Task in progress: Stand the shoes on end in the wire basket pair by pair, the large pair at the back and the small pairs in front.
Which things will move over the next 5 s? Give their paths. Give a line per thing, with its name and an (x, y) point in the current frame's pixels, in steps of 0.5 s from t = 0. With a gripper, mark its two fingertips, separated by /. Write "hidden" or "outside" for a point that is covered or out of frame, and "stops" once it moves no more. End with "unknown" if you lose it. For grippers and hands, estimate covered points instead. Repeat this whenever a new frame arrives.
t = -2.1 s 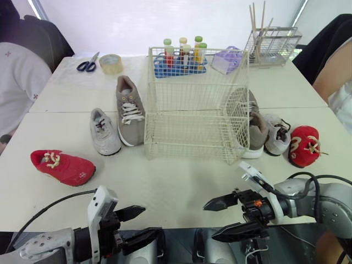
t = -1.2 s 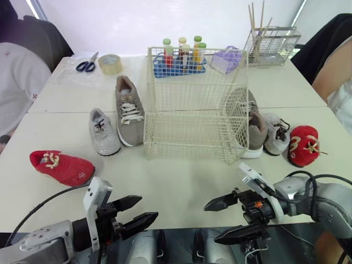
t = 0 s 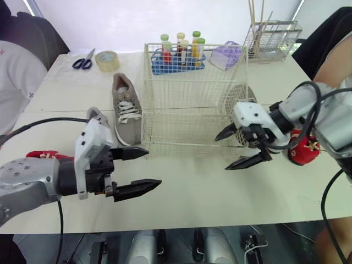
white wire basket: (195, 101) (188, 102) (182, 103) (178, 103) (180, 103) (184, 104) (186, 104) (185, 104) (185, 104) (184, 104) (181, 103)
large gray sneaker: (245, 119) (242, 119) (238, 119) (236, 119) (238, 119) (241, 120) (242, 121) (242, 120) (241, 120) (238, 119) (294, 22)
large gray sneaker: (128, 110) (124, 111) (121, 111) (119, 111) (120, 110) (122, 109) (124, 109) (124, 110) (124, 110) (123, 110) (120, 109)
small white sneaker: (276, 131) (271, 130) (267, 130) (264, 129) (266, 130) (270, 131) (271, 131) (270, 131) (269, 130) (266, 129) (274, 116)
small white sneaker: (101, 131) (98, 132) (96, 133) (94, 134) (96, 133) (98, 131) (99, 131) (99, 131) (99, 131) (98, 131) (95, 132)
left gripper: (149, 152)/(162, 181) (151, 152)/(164, 180) (154, 152)/(167, 180) (156, 149)/(170, 177) (156, 148)/(170, 175) (163, 148)/(174, 175) (179, 160)/(189, 188) (183, 162)/(196, 190) (182, 162)/(196, 189) (181, 160)/(195, 188) (178, 158)/(189, 185)
right gripper: (215, 140)/(224, 169) (210, 141)/(215, 161) (205, 143)/(205, 153) (201, 144)/(200, 152) (207, 128)/(207, 147) (241, 84)/(232, 102) (273, 126)/(252, 136) (267, 130)/(245, 135) (255, 127)/(241, 132) (246, 126)/(242, 135) (302, 33)/(297, 42)

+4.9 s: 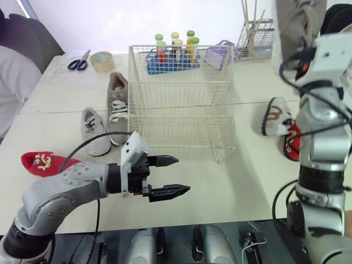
large gray sneaker: (297, 25) (275, 5) (222, 1) (153, 33) (145, 62) (141, 77) (130, 46) (90, 16) (80, 14) (121, 25) (148, 32)
small white sneaker: (276, 117) (264, 116) stops
left gripper: (179, 160)/(190, 188) (170, 146)/(183, 171) (127, 101)/(141, 120) (62, 71)/(64, 80) (67, 71)/(74, 72) (74, 79)/(85, 76) (60, 59)/(64, 49) (30, 19)/(22, 1) (33, 21)/(24, 4) (79, 42)/(71, 30) (102, 53)/(96, 41)
right gripper: (304, 37)/(299, 47) (292, 4)/(286, 8) (253, 0)/(248, 0) (213, 9)/(212, 23) (207, 34)/(208, 50) (200, 47)/(201, 63) (251, 20)/(243, 14) (222, 66)/(215, 56) (205, 46)/(197, 28) (187, 33)/(179, 13) (181, 25)/(175, 8)

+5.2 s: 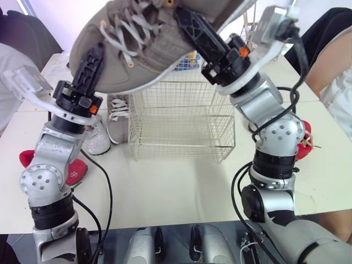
large gray sneaker: (154, 33) (178, 34) (203, 35) (208, 46) (194, 61) (195, 60) (195, 60) (196, 60) (196, 60) (197, 59) (201, 59)
large gray sneaker: (119, 108) (118, 107) (117, 107) (117, 107) (118, 107) (118, 107) (118, 107) (118, 106) (118, 104) (80, 30) (126, 9)
left gripper: (106, 54)/(101, 43) (115, 77)/(117, 77) (125, 99)/(134, 110) (132, 114)/(145, 131) (136, 113)/(149, 130) (129, 106)/(140, 117) (108, 93)/(113, 93) (104, 95)/(106, 90) (112, 108)/(113, 103) (64, 29)/(66, 21) outside
right gripper: (181, 23)/(177, 8) (198, 23)/(192, 17) (214, 22)/(208, 26) (223, 23)/(216, 38) (229, 15)/(220, 42) (233, 22)/(226, 56) (211, 78)/(219, 116) (208, 99)/(220, 140) (217, 97)/(225, 139) (218, 81)/(223, 121) (252, 49)/(246, 87)

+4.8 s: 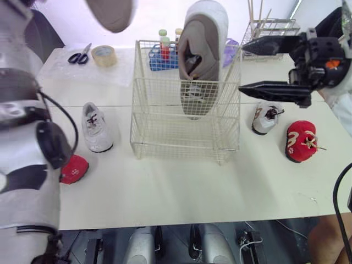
large gray sneaker: (202, 59) (200, 59) (203, 61) (204, 61) (205, 61) (209, 61) (209, 61) (209, 61) (208, 61) stops
large gray sneaker: (108, 2) (153, 19) (156, 25) (158, 24) (162, 21) (160, 43) (158, 56) (158, 57) (158, 58) (158, 60) (157, 62)
left gripper: outside (134, 0)/(140, 0) (135, 0)/(142, 0) (139, 0)/(146, 0) (142, 7)/(150, 7) (144, 36)/(155, 44) (140, 54)/(165, 76) (150, 81)/(175, 98) (160, 108)/(185, 120) (169, 125)/(195, 140) (172, 130)/(199, 149)
right gripper: (241, 48)/(238, 89) (268, 51)/(257, 86) (257, 63)/(246, 93) (252, 62)/(242, 92) (250, 61)/(240, 90) (248, 61)/(239, 90) (252, 64)/(241, 89) (284, 67)/(266, 79) (315, 71)/(291, 69) (294, 109)/(268, 105) (268, 123)/(247, 126)

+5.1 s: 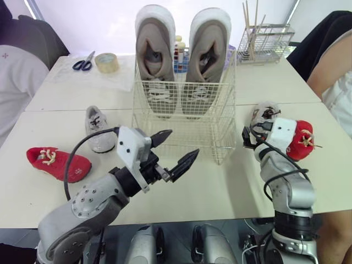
white wire basket: (184, 103) (180, 103) (180, 103) (173, 102) (172, 102) (177, 101) stops
large gray sneaker: (206, 63) (201, 62) (201, 62) (193, 59) (192, 58) (198, 58) (199, 58) (201, 59) stops
large gray sneaker: (156, 62) (152, 62) (151, 61) (142, 59) (140, 58) (145, 57) (146, 57) (148, 58) stops
small white sneaker: (264, 118) (261, 117) (263, 112) hidden hidden (190, 106) (191, 114) (184, 96) (154, 41) (166, 52) (171, 58)
small white sneaker: (100, 130) (95, 131) (95, 131) (85, 136) (87, 134) (91, 132) (91, 132) (93, 131) (95, 131) hidden hidden
left gripper: (172, 130)/(199, 149) (167, 133)/(193, 155) (160, 131)/(184, 156) (121, 103)/(141, 123) (107, 102)/(120, 116) (117, 111)/(117, 124) (147, 121)/(157, 131) (144, 111)/(152, 112) (128, 77)/(128, 65) (143, 86)/(145, 78) (144, 94)/(151, 89)
right gripper: (264, 122)/(245, 127) (259, 112)/(244, 120) (260, 110)/(249, 116) outside outside (221, 67)/(232, 111) (218, 76)/(234, 117) (217, 48)/(229, 96) (203, 50)/(223, 43) (205, 43)/(212, 4) (193, 26)/(196, 18)

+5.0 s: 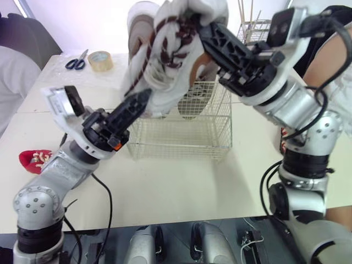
small white sneaker: (171, 58) (197, 71) (216, 85) (209, 100) (210, 103) stops
small white sneaker: hidden hidden (92, 131) (92, 131) (92, 131) (93, 131) (92, 131) (90, 131) (80, 108) (91, 70) (129, 65)
left gripper: (144, 94)/(151, 89) (150, 116)/(166, 120) (155, 135)/(178, 148) (157, 141)/(181, 157) (148, 136)/(170, 151) (83, 115)/(95, 117) (64, 118)/(69, 113) (77, 126)/(81, 121) (73, 103)/(74, 98) (81, 59)/(85, 57) (114, 50)/(124, 52)
right gripper: (193, 26)/(196, 18) (216, 44)/(214, 47) (231, 61)/(225, 76) (223, 74)/(218, 92) (244, 43)/(245, 67) (210, 60)/(224, 102) (195, 116)/(215, 164) (201, 128)/(218, 174) (202, 110)/(212, 152) (202, 81)/(207, 119) (198, 75)/(203, 112)

